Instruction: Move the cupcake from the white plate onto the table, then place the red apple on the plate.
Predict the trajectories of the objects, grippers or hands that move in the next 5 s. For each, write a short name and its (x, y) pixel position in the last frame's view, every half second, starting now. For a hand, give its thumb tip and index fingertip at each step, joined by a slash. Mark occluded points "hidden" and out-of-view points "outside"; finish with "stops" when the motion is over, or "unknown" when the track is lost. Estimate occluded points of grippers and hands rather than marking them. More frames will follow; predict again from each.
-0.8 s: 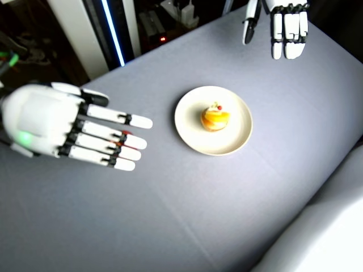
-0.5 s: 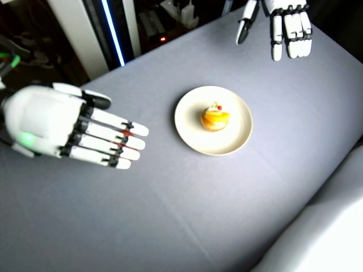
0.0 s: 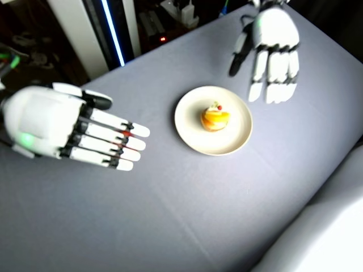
orange fruit-topped cupcake: (215, 117) (215, 117) (218, 116) (239, 96) (255, 71) (254, 67) stops
red apple: (122, 143) (122, 143) (122, 143) (122, 143) (122, 143) (122, 143) (122, 143) (121, 142) (145, 133) (176, 122) (206, 110)
left robot hand: (111, 104)/(149, 133) (114, 107)/(151, 132) (115, 106)/(153, 132) (116, 103)/(153, 133) (116, 104)/(152, 133) (115, 106)/(151, 133) (112, 109)/(151, 137) (111, 124)/(144, 149) (140, 119)/(172, 135) (176, 107)/(210, 115) (211, 96)/(248, 94)
right robot hand: (231, 75)/(252, 100) (210, 92)/(226, 125) (207, 105)/(220, 132) (229, 89)/(239, 110) (246, 67)/(255, 83) (240, 65)/(260, 83) (230, 57)/(265, 76) (231, 49)/(269, 60) (231, 45)/(271, 53) (229, 42)/(273, 49) (228, 40)/(275, 44)

